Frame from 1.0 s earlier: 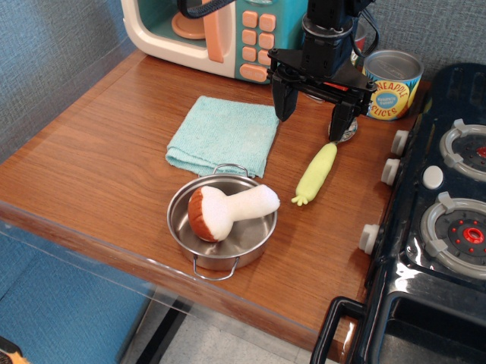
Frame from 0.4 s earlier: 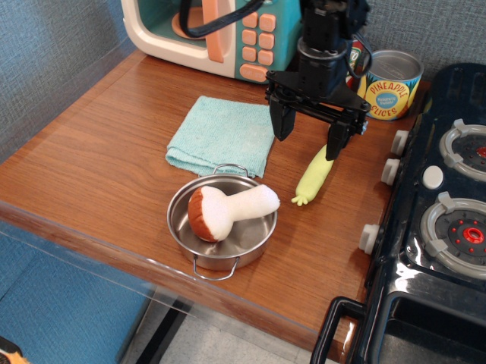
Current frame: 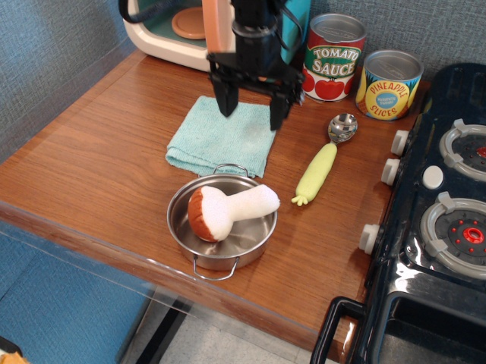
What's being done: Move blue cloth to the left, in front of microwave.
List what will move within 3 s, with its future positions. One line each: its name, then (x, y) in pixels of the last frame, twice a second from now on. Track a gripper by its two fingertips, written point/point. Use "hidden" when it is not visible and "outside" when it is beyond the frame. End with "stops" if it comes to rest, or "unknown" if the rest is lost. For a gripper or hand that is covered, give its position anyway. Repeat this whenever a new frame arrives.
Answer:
light blue folded cloth: (224, 136) (224, 136) (224, 132) (198, 123) (143, 118) (138, 115) (138, 115)
black robot gripper: (227, 117)/(275, 130) (210, 128)/(253, 142) (209, 121)/(248, 136) (183, 110)/(219, 124) (128, 101)/(163, 114) (122, 76)/(159, 89) (121, 47)/(160, 60)

